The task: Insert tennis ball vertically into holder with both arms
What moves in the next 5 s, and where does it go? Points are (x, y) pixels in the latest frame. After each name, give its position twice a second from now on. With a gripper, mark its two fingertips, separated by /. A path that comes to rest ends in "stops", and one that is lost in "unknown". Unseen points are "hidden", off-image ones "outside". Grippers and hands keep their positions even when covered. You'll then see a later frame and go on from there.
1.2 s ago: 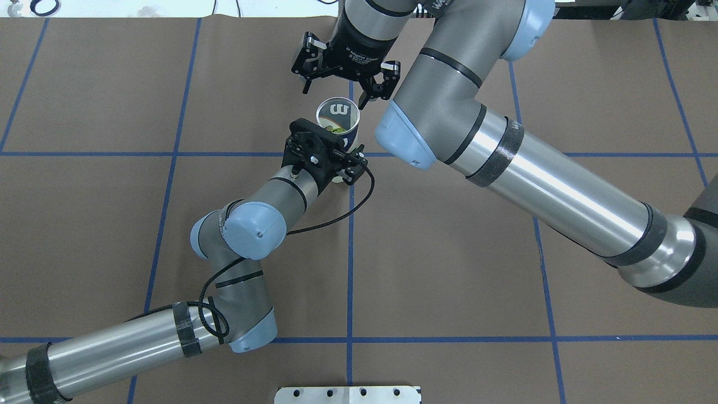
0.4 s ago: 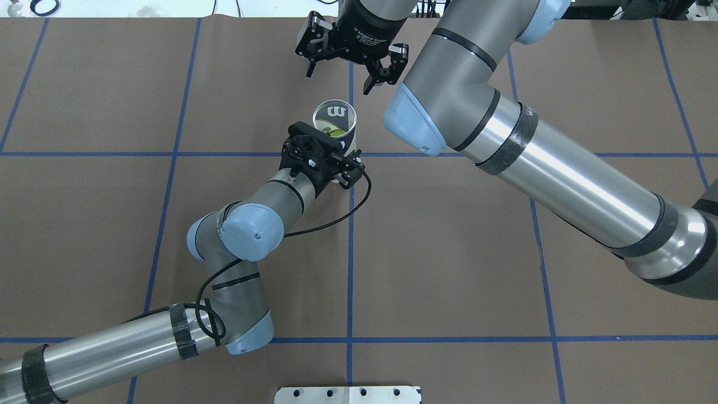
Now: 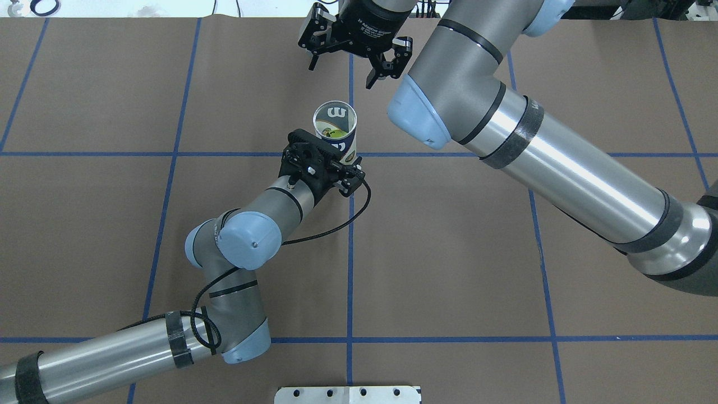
robot's left gripper: (320, 140)/(357, 159) (308, 162)/(344, 183) (293, 194)/(330, 218) (248, 182)/(287, 208) (123, 121)/(163, 139) (3, 89)/(48, 101) outside outside outside stops
robot's right gripper: (314, 68)/(365, 85) (317, 58)/(370, 76) (340, 34)/(392, 55) (437, 46)/(484, 59) (541, 63)/(584, 65) (639, 98)/(679, 94) (709, 132)/outside outside outside outside outside

